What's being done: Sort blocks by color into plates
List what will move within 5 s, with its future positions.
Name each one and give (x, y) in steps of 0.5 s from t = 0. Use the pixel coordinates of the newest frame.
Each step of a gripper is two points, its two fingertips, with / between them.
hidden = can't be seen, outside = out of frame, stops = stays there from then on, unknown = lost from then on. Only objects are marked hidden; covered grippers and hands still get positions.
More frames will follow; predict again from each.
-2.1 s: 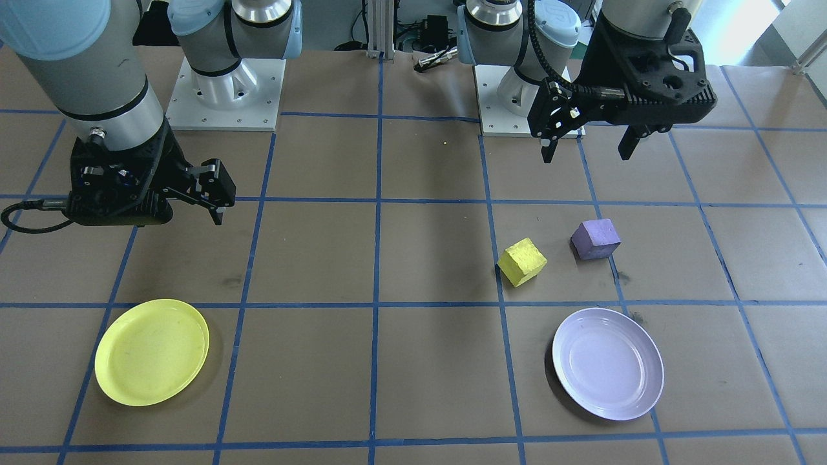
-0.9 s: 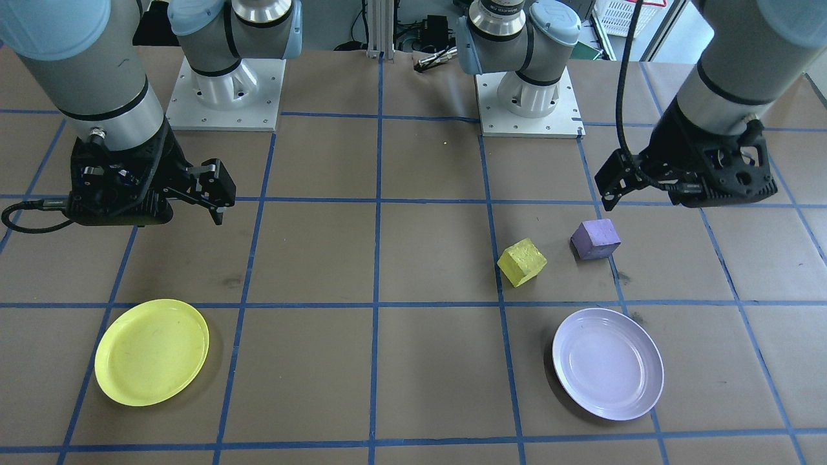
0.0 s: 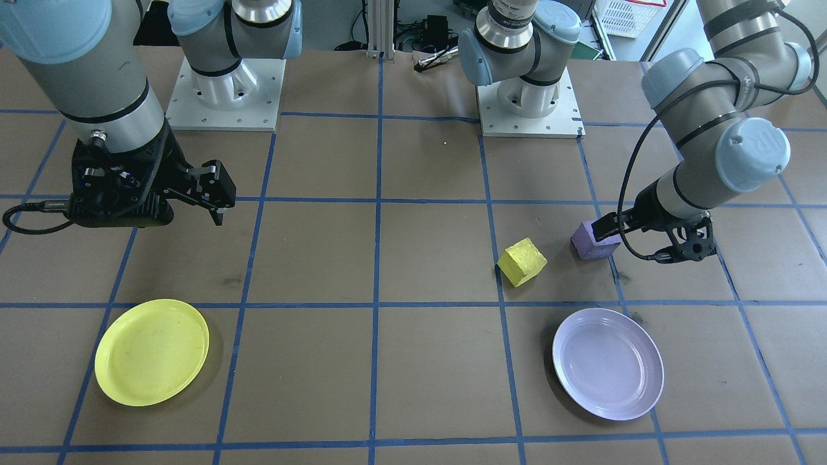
purple block: (596, 239) (596, 239) (596, 239) (596, 239) (597, 239) (619, 242) (632, 258) (629, 296) (626, 335) (620, 350) (612, 351)
robot's left gripper: (643, 228)/(599, 237) (622, 230)/(581, 238) (617, 232)/(577, 240) (613, 231)/(580, 237) (601, 233)/(589, 235) (608, 228)/(594, 231) (661, 248)/(639, 251) (653, 313)/(629, 313) (659, 339)/(610, 337) (655, 347)/(606, 348) (679, 325)/(627, 334)

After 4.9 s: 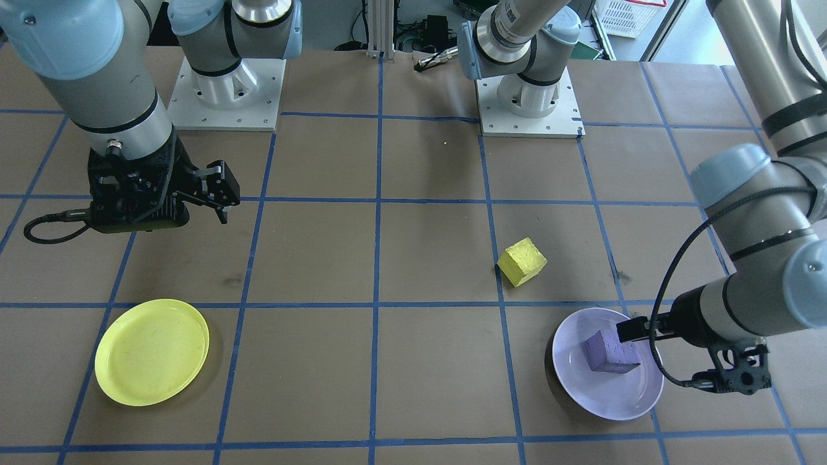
yellow block: (522, 261) (522, 261) (522, 261) (522, 261) (522, 261) (522, 261) (514, 257) (492, 247) (469, 237) (415, 239) (358, 241)
robot's left gripper: (675, 332)/(623, 338) (639, 277)/(598, 305) (581, 242)/(544, 269) (568, 247)/(530, 268) (562, 252)/(523, 270) (550, 252)/(513, 267) (531, 262)/(519, 267) (529, 265)/(520, 268) (478, 239)/(463, 244) (415, 232)/(396, 234) (370, 241)/(340, 241)
robot's right gripper: (223, 218)/(154, 225) (221, 222)/(152, 229) (220, 224)/(150, 231) (220, 223)/(150, 231) (221, 223)/(151, 231) (221, 224)/(151, 232) (221, 225)/(152, 233) (221, 227)/(152, 235) (221, 228)/(151, 236) (215, 233)/(145, 241) (193, 238)/(122, 247)

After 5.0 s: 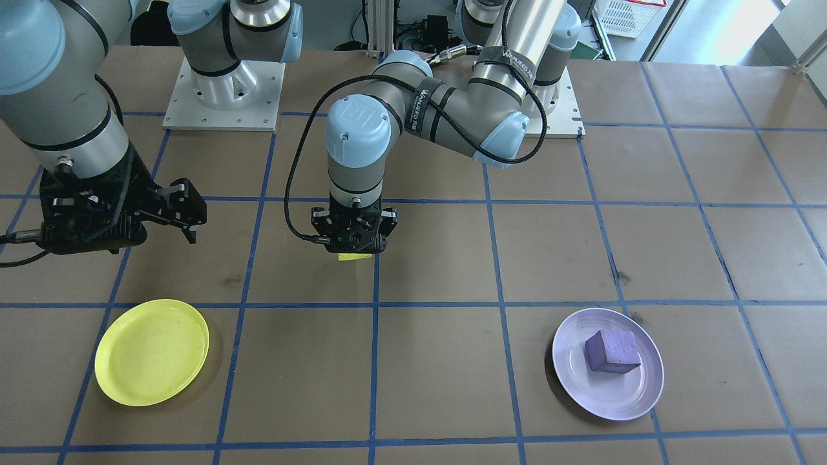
yellow block: (354, 242) (332, 256) (322, 264) stops
robot's left gripper: (369, 241)/(337, 241) (355, 241)/(308, 240) (352, 241)/(302, 239) (437, 246)/(384, 245) (568, 223)/(509, 233) (572, 157)/(499, 163) (565, 161)/(491, 162) (558, 169)/(488, 170) stops
robot's right gripper: (192, 238)/(121, 247) (188, 240)/(117, 249) (188, 240)/(117, 249) (191, 240)/(122, 248) (209, 242)/(147, 234) (248, 241)/(198, 223) (295, 232)/(248, 212) (322, 255)/(277, 236) (338, 277)/(296, 260) (339, 275)/(298, 258) (332, 269)/(307, 259)

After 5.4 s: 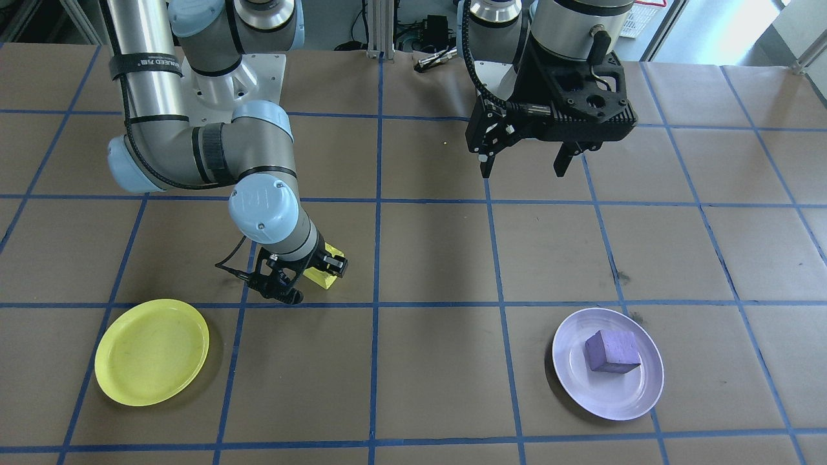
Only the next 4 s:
yellow block: (322, 264) (292, 285) (260, 306) (174, 328) (139, 344) (145, 355) (150, 365) stops
robot's right gripper: (321, 265)/(321, 265) (324, 268)/(324, 268) (261, 303)/(261, 303) (149, 331)/(149, 331) (159, 340)/(105, 338) (152, 343)/(96, 341) (141, 305)/(79, 301) (203, 226)/(141, 217) (222, 167)/(158, 158)

